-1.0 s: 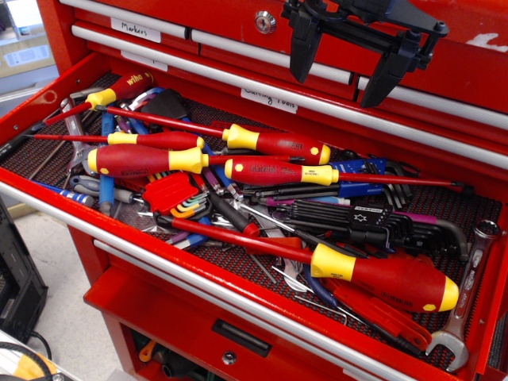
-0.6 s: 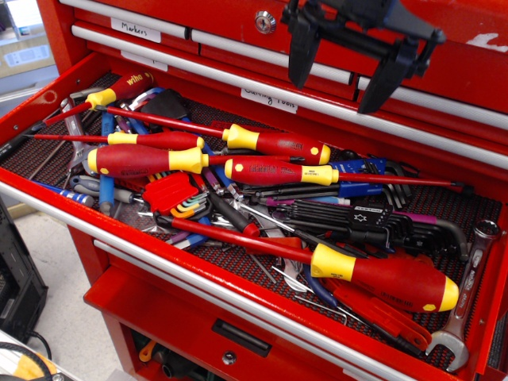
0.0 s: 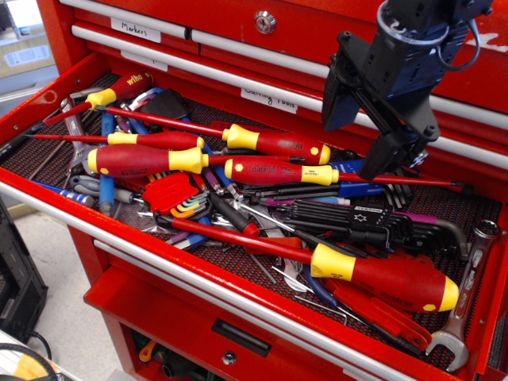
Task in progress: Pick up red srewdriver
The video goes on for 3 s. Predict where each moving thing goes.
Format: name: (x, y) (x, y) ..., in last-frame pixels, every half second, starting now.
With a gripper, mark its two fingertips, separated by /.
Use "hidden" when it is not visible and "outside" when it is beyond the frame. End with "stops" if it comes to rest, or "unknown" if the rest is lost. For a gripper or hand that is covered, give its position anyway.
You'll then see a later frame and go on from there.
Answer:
large red and yellow screwdriver: (357, 270) (357, 270) (357, 270) (357, 270) (358, 268) (357, 272) (344, 210)
black robot gripper: (328, 131)/(363, 179) (346, 183)/(359, 221) (349, 220)/(350, 257) (351, 247)/(349, 286) (353, 277)/(350, 319) (355, 284)/(353, 315) (340, 217)/(335, 240)

